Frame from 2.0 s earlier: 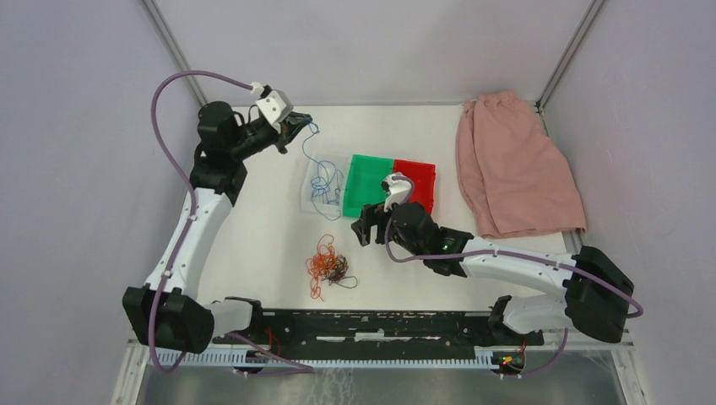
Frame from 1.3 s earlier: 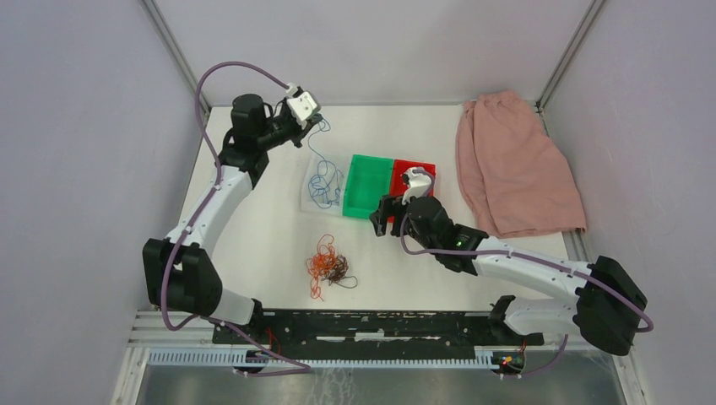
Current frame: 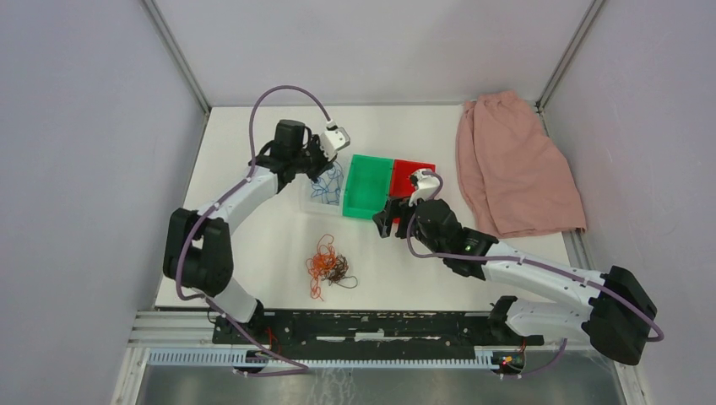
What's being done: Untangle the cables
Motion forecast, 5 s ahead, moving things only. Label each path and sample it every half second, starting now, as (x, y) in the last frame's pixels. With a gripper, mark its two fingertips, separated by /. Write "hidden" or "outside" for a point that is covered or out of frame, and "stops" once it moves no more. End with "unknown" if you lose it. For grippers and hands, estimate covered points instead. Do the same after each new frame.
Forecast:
short orange cable: (318, 281) (318, 281) (318, 281) (318, 281) (318, 281) (318, 281) (328, 282) (335, 285) (338, 287) stops
dark brown cable: (339, 271) (339, 271) (339, 271) (339, 271) (339, 271) (339, 271) (348, 269) (352, 267) stops
robot's left gripper: (333, 166)/(333, 166) (322, 167)/(330, 177) (318, 155)/(333, 178) (292, 134)/(316, 157) (287, 180)/(308, 205) (300, 230)/(313, 249) (308, 246)/(313, 259) (315, 240)/(318, 252) (315, 238)/(318, 249) (316, 249)/(316, 249) (313, 227)/(315, 234)
robot's right gripper: (375, 215)/(400, 210) (378, 215)/(403, 210) (380, 215)/(408, 210) (379, 222)/(408, 214) (342, 261)/(359, 251) (341, 256)/(342, 256) (349, 252)/(349, 252) (355, 253)/(355, 253) (358, 258)/(360, 257) (358, 258)/(364, 255) (359, 253)/(364, 250)

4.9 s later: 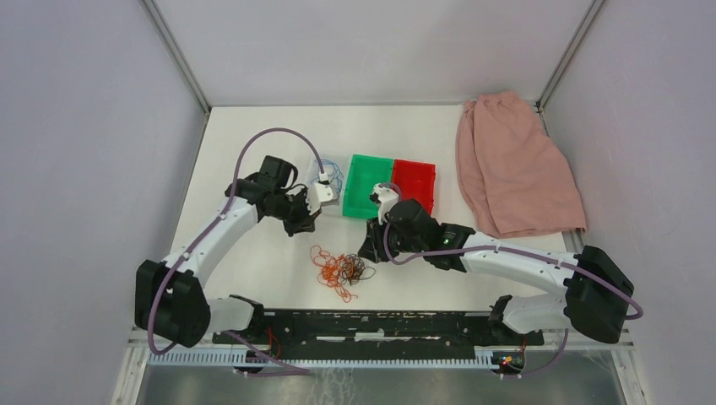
orange cable: (328, 264) (329, 266) (329, 266) (327, 262) (323, 250) (318, 231) (317, 236) (321, 237) (333, 236) (326, 247) (329, 248)
orange cable: (335, 273) (335, 273) (335, 273) (333, 271) (329, 262) (322, 249) (320, 253) (323, 249) (337, 246) (330, 260) (334, 262)
short orange cable: (342, 288) (342, 288) (342, 288) (340, 285) (333, 274) (323, 257) (320, 260) (323, 256) (337, 252) (330, 266) (334, 267)
dark brown cable: (355, 269) (355, 269) (355, 269) (353, 268) (344, 264) (328, 259) (322, 260) (323, 258) (338, 257) (330, 271) (335, 268)
robot's left gripper: (315, 229)/(315, 230) (310, 241)/(316, 251) (311, 247)/(315, 252) (314, 249)/(314, 249) (311, 204)/(311, 204) (312, 191)/(312, 191) (313, 192)/(313, 192) (305, 197)/(312, 215) (311, 214)/(318, 234) (316, 210)/(322, 233) (307, 210)/(310, 235)
robot's right gripper: (359, 253)/(364, 250) (359, 249)/(366, 245) (359, 248)/(365, 245) (360, 247)/(364, 245) (352, 243)/(365, 237) (324, 227)/(340, 215) (309, 231)/(319, 219) (318, 215)/(318, 215) (321, 216)/(321, 216) (318, 227)/(318, 227) (319, 232)/(319, 232)

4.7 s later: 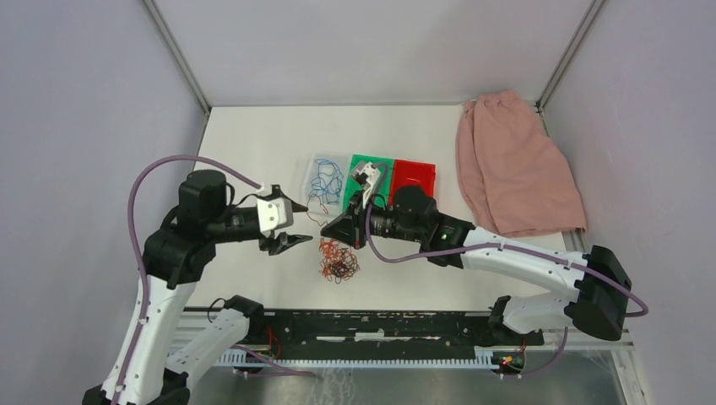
orange cable: (331, 246) (326, 249) (321, 252) (317, 239) (314, 209) (303, 189) (317, 183) (344, 181) (361, 171) (368, 183) (370, 185)
orange cable: (338, 261) (331, 263) (325, 265) (326, 278) (338, 280) (344, 282) stops
short orange cable: (338, 266) (331, 268) (325, 271) (327, 283) (339, 284) (346, 285) stops
dark brown cable: (339, 266) (332, 270) (325, 273) (323, 281) (326, 278) stops
robot's left gripper: (309, 210)/(313, 236) (309, 211)/(311, 232) (309, 216)/(312, 236) (310, 215)/(310, 215) (308, 180)/(308, 180) (297, 150)/(297, 150) (303, 146)/(303, 146) (333, 135)/(333, 135) (355, 136)/(355, 136) (360, 150)/(361, 152) (355, 150)/(360, 158)
robot's right gripper: (321, 231)/(321, 231) (316, 235)/(316, 235) (313, 237)/(313, 237) (310, 234)/(310, 234) (301, 239)/(312, 224) (294, 241)/(304, 229) (309, 236)/(323, 222) (368, 212)/(389, 204) (388, 200)/(413, 196) stops

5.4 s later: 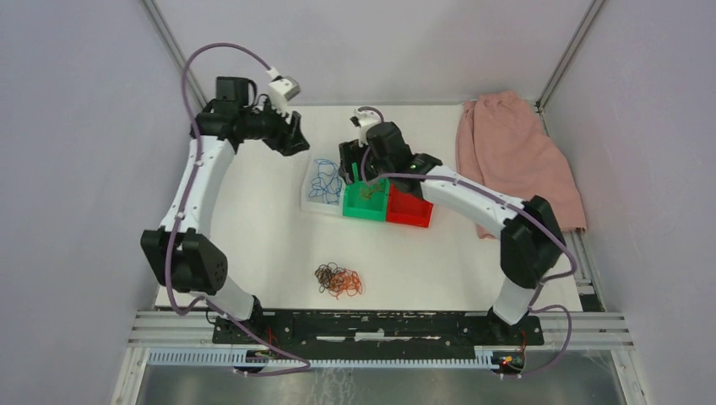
orange cable: (345, 282) (345, 282) (345, 282) (345, 282) (345, 282) (345, 282) (345, 282) (345, 282) (343, 278) (332, 263) (321, 246)
short orange cable: (347, 285) (347, 285) (347, 285) (347, 285) (347, 285) (347, 285) (347, 285) (347, 285) (343, 282) (331, 267) (321, 252)
dark brown cable: (328, 276) (328, 276) (328, 276) (328, 276) (328, 276) (328, 276) (328, 276) (328, 276) (325, 276) (317, 276) (309, 275)
robot's left gripper: (296, 135)/(310, 146) (265, 146)/(282, 155) (268, 150)/(283, 159) (269, 152)/(284, 162) (269, 152)/(285, 163) (272, 168)/(287, 186) (274, 182)/(287, 202) (274, 184)/(286, 203) (281, 197)/(290, 218) (308, 229)/(308, 256) (312, 226)/(313, 238)
robot's right gripper: (341, 171)/(364, 163) (336, 169)/(350, 160) (349, 162)/(350, 162) (360, 163)/(360, 163) (355, 180)/(369, 173) (350, 219)/(369, 204) (344, 279)/(356, 263) (340, 282)/(343, 276) (339, 266)/(339, 266) (322, 239)/(322, 239) (316, 232)/(316, 232)

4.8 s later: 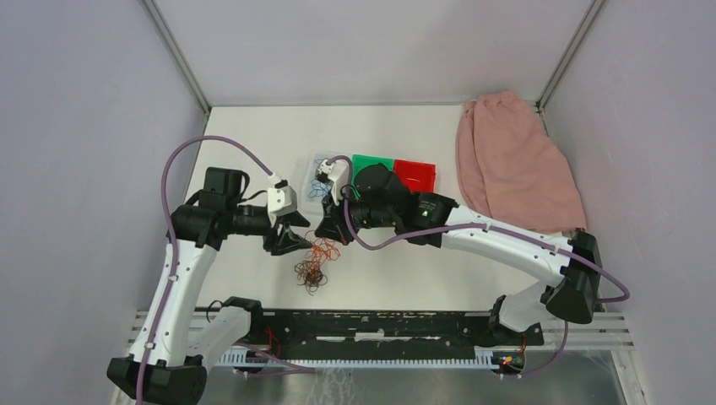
orange cable: (323, 251) (316, 236) (313, 226) (314, 226) (310, 220) (317, 221) (312, 195) (314, 190) (316, 204) (319, 222) (319, 221)
short orange cable: (322, 256) (319, 243) (318, 234) (318, 234) (314, 226) (325, 235) (318, 210) (321, 219) (322, 234) (309, 242) (322, 243)
robot's left gripper: (310, 225)/(312, 244) (312, 223)/(312, 223) (311, 207)/(311, 207) (312, 208)/(312, 208) (315, 207)/(315, 207) (310, 195)/(310, 195) (300, 170)/(300, 170) (295, 154)/(295, 154) (304, 179)/(304, 179) (308, 193)/(308, 193) (309, 193)/(309, 193)
robot's right gripper: (316, 232)/(316, 232) (313, 229)/(315, 226) (322, 226)/(337, 209) (317, 200)/(335, 185) (315, 200)/(329, 191) (346, 216)/(354, 212) (362, 229)/(376, 224) (368, 232)/(389, 225) (362, 179)/(380, 172) (336, 209)/(342, 194) (318, 216)/(322, 201)

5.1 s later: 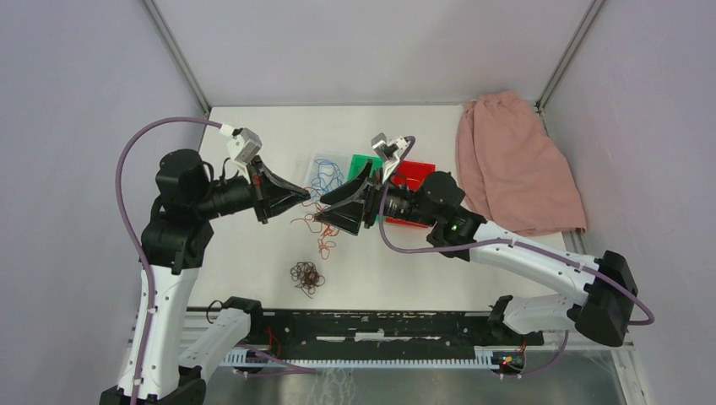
orange cable: (319, 220) (318, 217) (315, 213) (316, 211) (316, 213) (318, 221) (320, 216) (331, 198) (344, 189) (356, 180) (368, 177)
short orange cable: (326, 243) (328, 236) (325, 239) (329, 231) (323, 242) (327, 236) (321, 245) (334, 248) (341, 262) (347, 275) (348, 276)
robot's left gripper: (310, 193)/(310, 193) (311, 192)/(311, 192) (312, 190)/(312, 190) (312, 190)/(312, 190) (312, 190)/(312, 190) (313, 191)/(313, 191) (314, 177)/(314, 177) (311, 138)/(311, 138) (314, 129)/(314, 129) (345, 138)/(345, 138) (361, 136)/(361, 136)
robot's right gripper: (315, 215)/(320, 200) (300, 224)/(305, 210) (296, 222)/(299, 216) (323, 228)/(330, 206) (311, 221)/(321, 202) (303, 211)/(310, 199) (298, 220)/(300, 217) (305, 242)/(307, 239) (340, 234)/(348, 229) (389, 218)/(402, 217) (408, 225)/(422, 224)

